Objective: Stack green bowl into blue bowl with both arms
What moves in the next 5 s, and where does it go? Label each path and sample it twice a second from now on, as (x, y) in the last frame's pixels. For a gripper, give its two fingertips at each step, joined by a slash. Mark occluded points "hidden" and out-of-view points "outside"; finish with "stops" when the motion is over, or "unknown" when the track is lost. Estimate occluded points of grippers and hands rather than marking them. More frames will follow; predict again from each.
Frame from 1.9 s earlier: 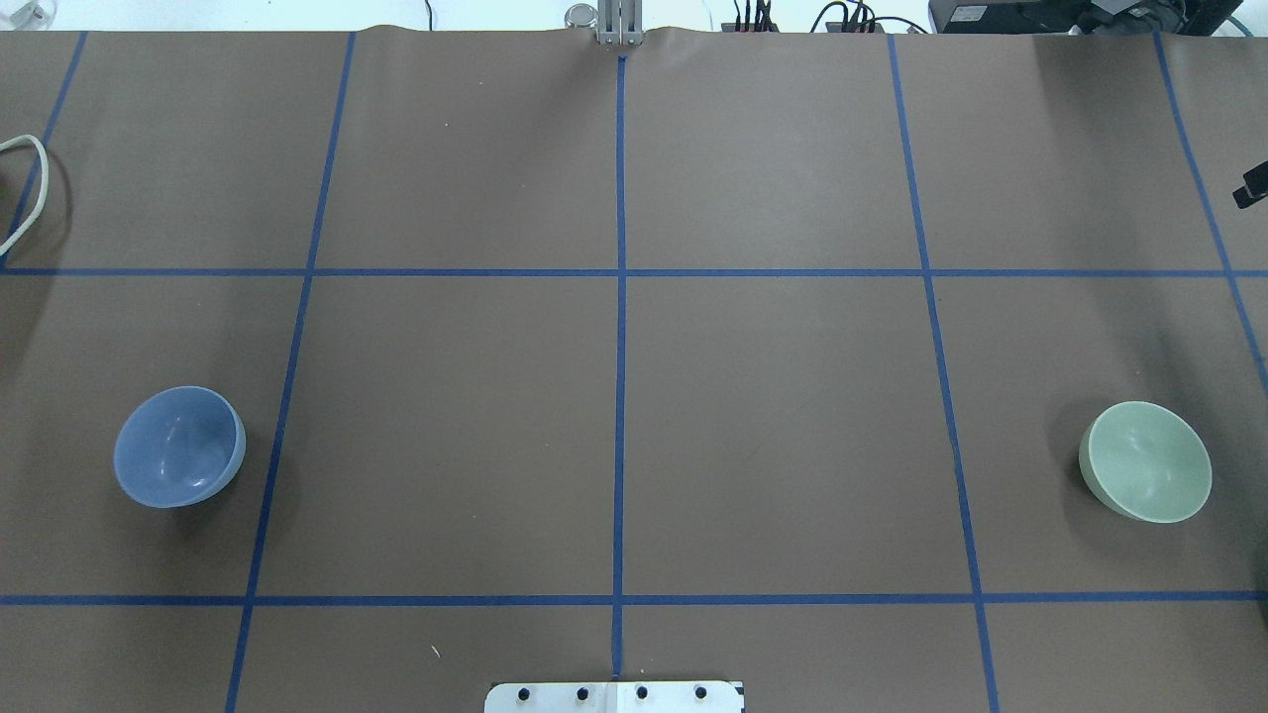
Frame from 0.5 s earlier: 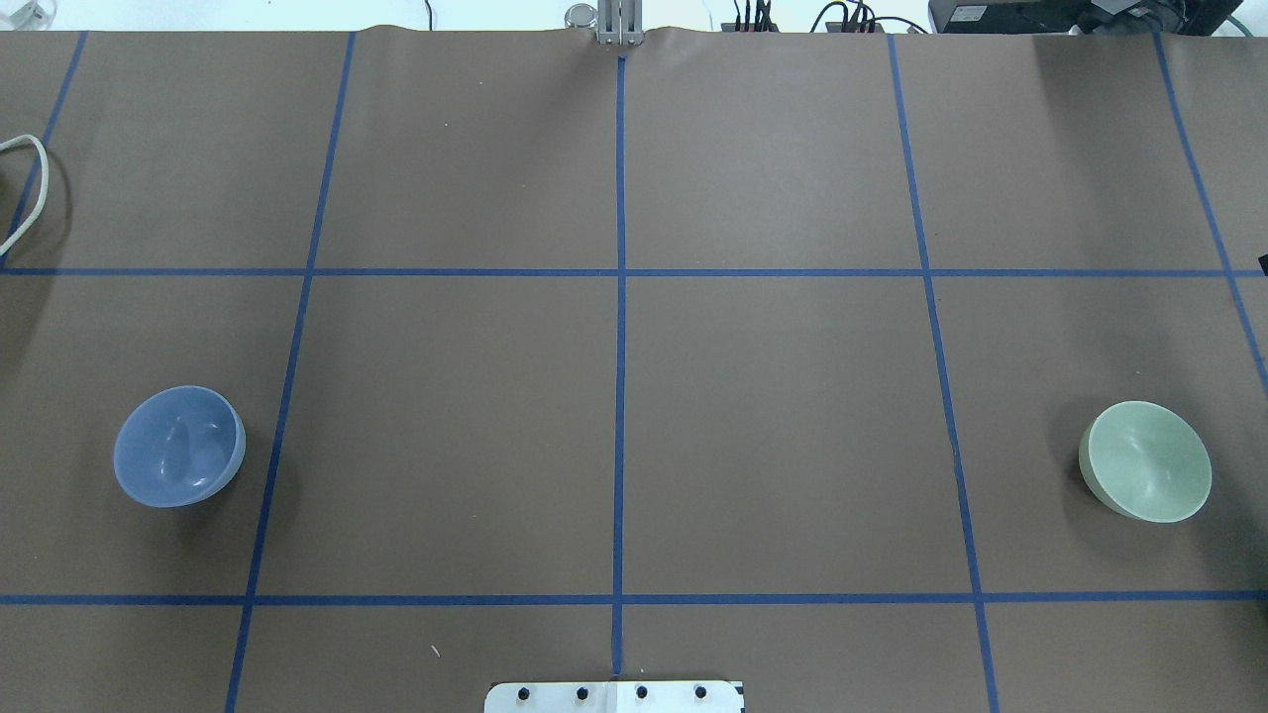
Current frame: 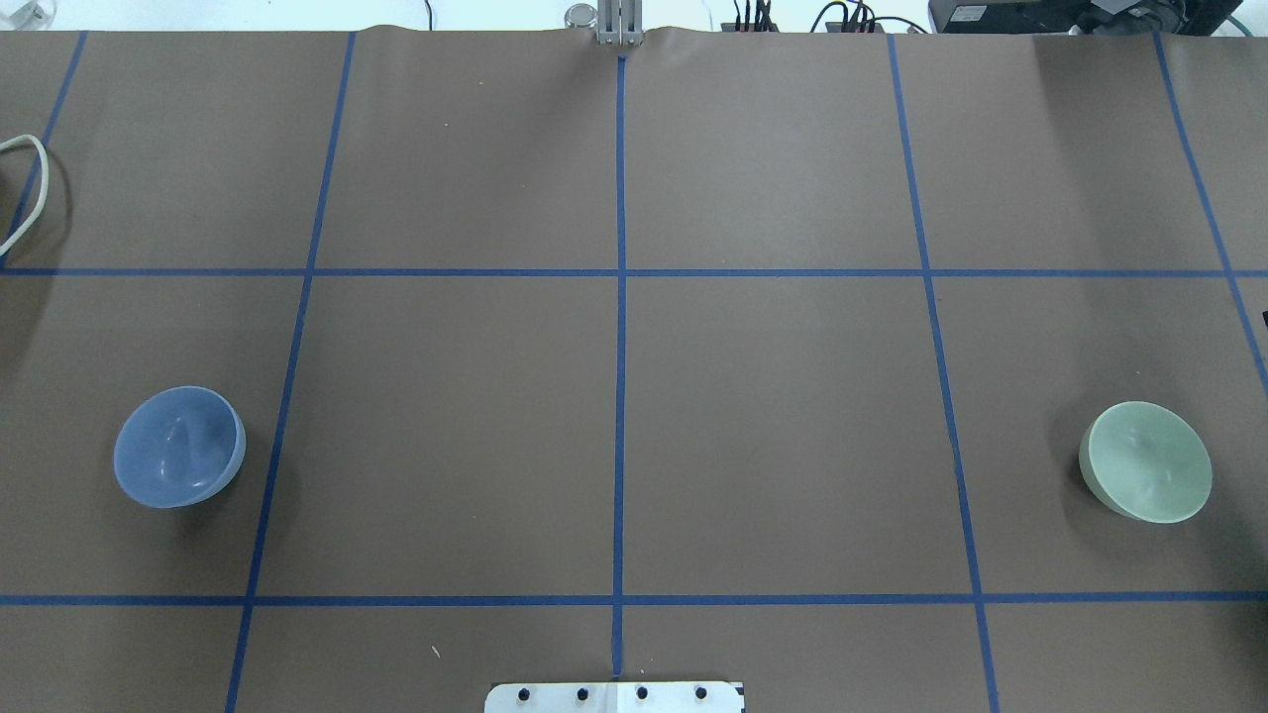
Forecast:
blue bowl: (180, 448) (180, 448) (180, 448) (180, 448) (180, 448) (180, 448) (180, 448) (182, 446) (191, 441) (202, 441) (246, 434)
green bowl: (1145, 461) (1145, 461) (1145, 461) (1145, 461) (1145, 461) (1145, 461) (1145, 461) (1146, 460) (1148, 454) (1143, 450) (1123, 428)
robot's left gripper: outside outside/(49, 317) (32, 351)/(99, 347) (67, 405)/(136, 401) (96, 433)/(165, 430) (97, 436)/(166, 433) (99, 437)/(166, 434) (110, 437)/(162, 435) (139, 437)/(142, 437) (145, 439)/(147, 439) (185, 441)/(188, 441)
robot's right gripper: (1266, 322)/outside (1166, 359)/(1241, 356) (1177, 401)/(1250, 396) (1188, 420)/(1261, 414) (1181, 426)/(1253, 420) (1164, 436)/(1234, 431) (1152, 446)/(1220, 439) (1159, 449)/(1203, 444) (1175, 447)/(1181, 446) (1173, 445)/(1180, 444) (1156, 433)/(1159, 433)

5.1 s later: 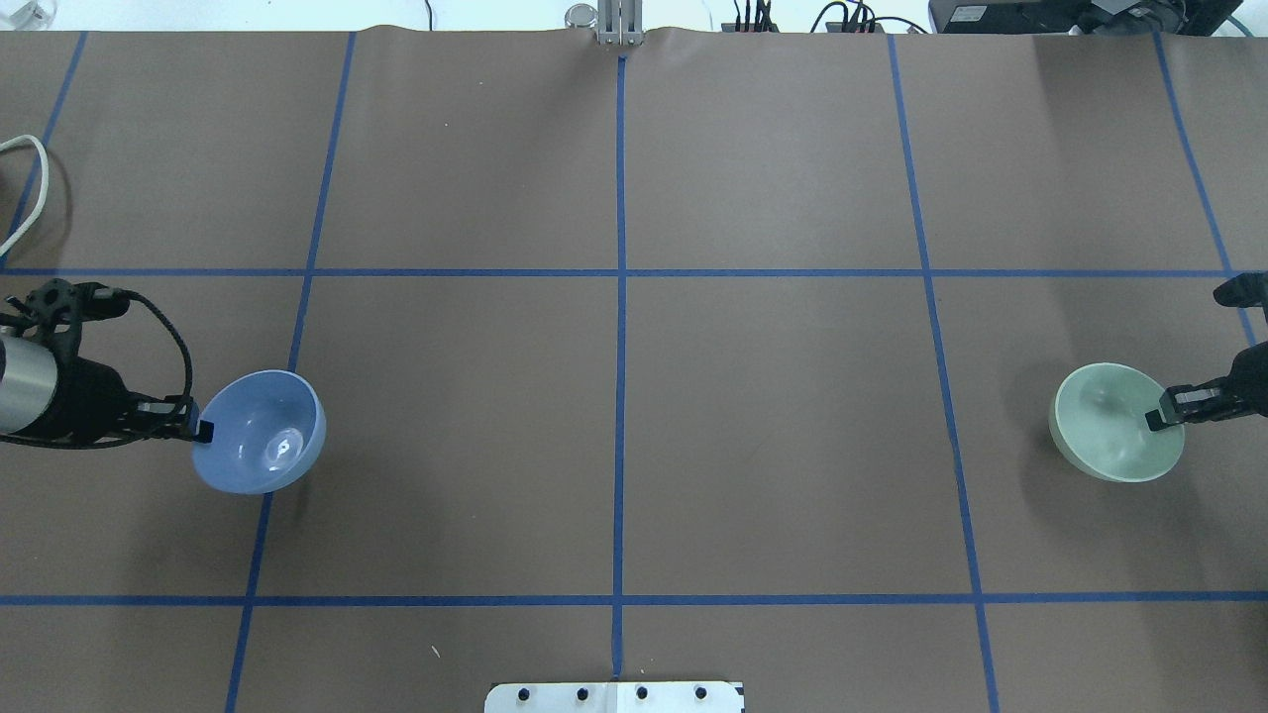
blue bowl: (260, 432) (375, 369) (504, 334) (560, 363) (615, 393) stops
green bowl: (1117, 422) (1077, 358) (1008, 295) (934, 272) (859, 249) (810, 255) (709, 293) (616, 346) (608, 368) (608, 377) (611, 378)
robot's left gripper: (206, 432)/(208, 432) (316, 378)/(319, 377) (449, 346)/(452, 345) (532, 376)/(535, 375) (560, 409)/(563, 408) (542, 409)/(563, 405) (392, 340)/(464, 333) (215, 300)/(289, 304) (97, 308)/(169, 318) (56, 310)/(127, 321) (53, 310)/(124, 321)
robot's right gripper: (1150, 421)/(1153, 421) (1113, 361)/(1117, 361) (1043, 296)/(1047, 297) (957, 265)/(961, 266) (901, 269)/(905, 270) (861, 274)/(865, 275) (756, 315)/(760, 317) (671, 370)/(675, 371) (658, 394)/(661, 395) stops

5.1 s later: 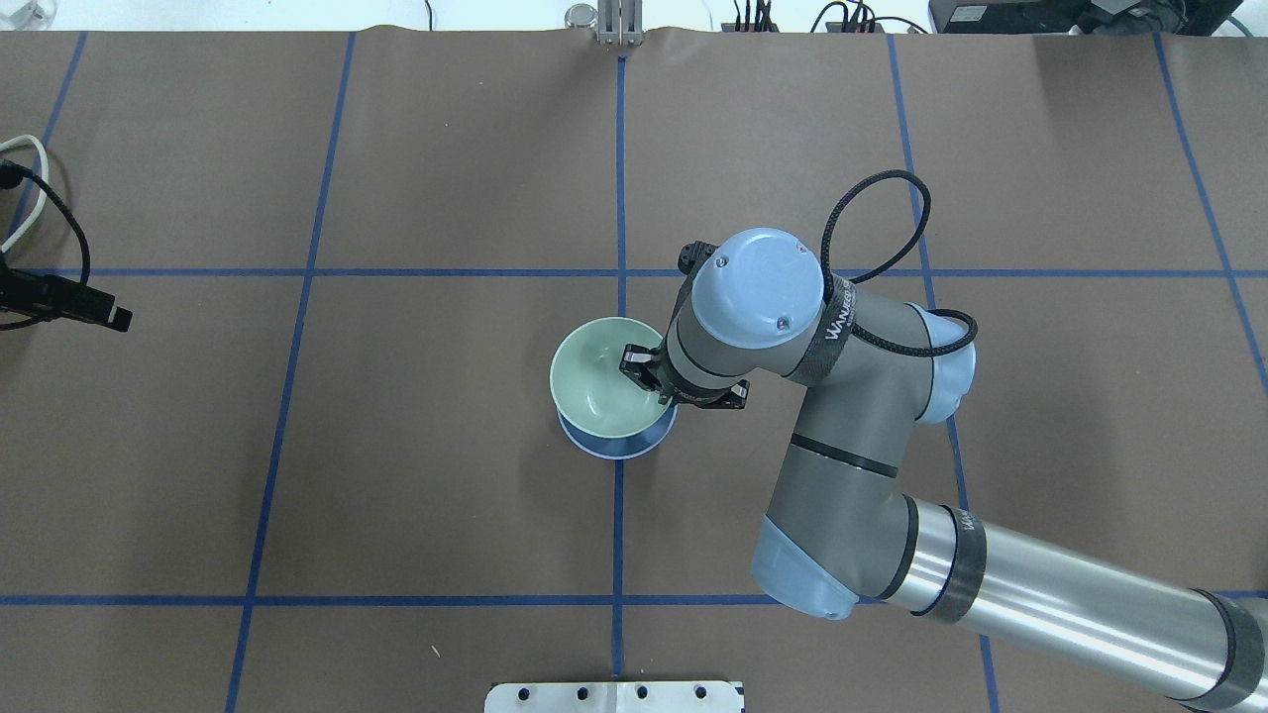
robot's left gripper: (53, 310)/(124, 321) (53, 311)/(124, 321) (53, 311)/(123, 321) (53, 311)/(123, 321) (49, 308)/(120, 318) (12, 301)/(83, 313) outside outside outside outside outside
robot's right gripper: (666, 395)/(670, 396) (661, 392)/(665, 393) (665, 386)/(669, 387) (661, 382)/(679, 388) (635, 369)/(705, 391) (687, 312)/(763, 332) (894, 206)/(969, 210) (1092, 182)/(1162, 173) (1180, 217)/(1241, 207) (1240, 197)/outside (1265, 171)/outside

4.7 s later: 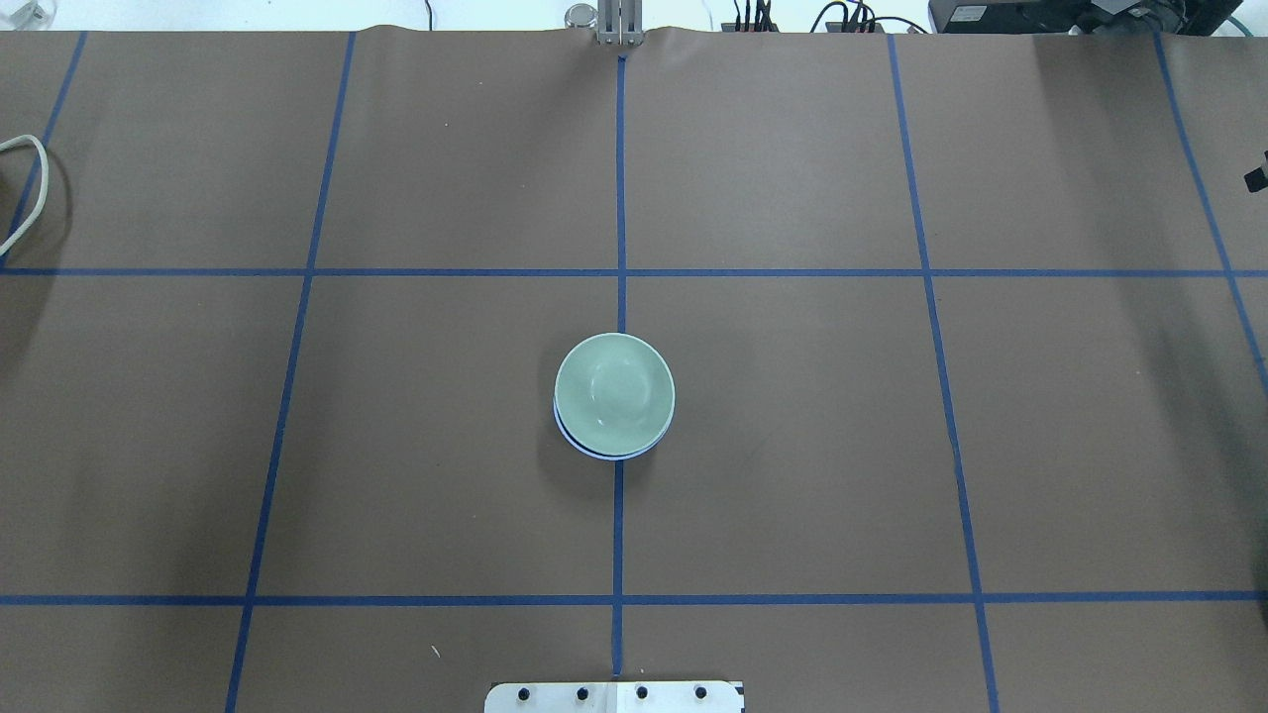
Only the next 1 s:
robot's right gripper: (1251, 185)/outside outside outside

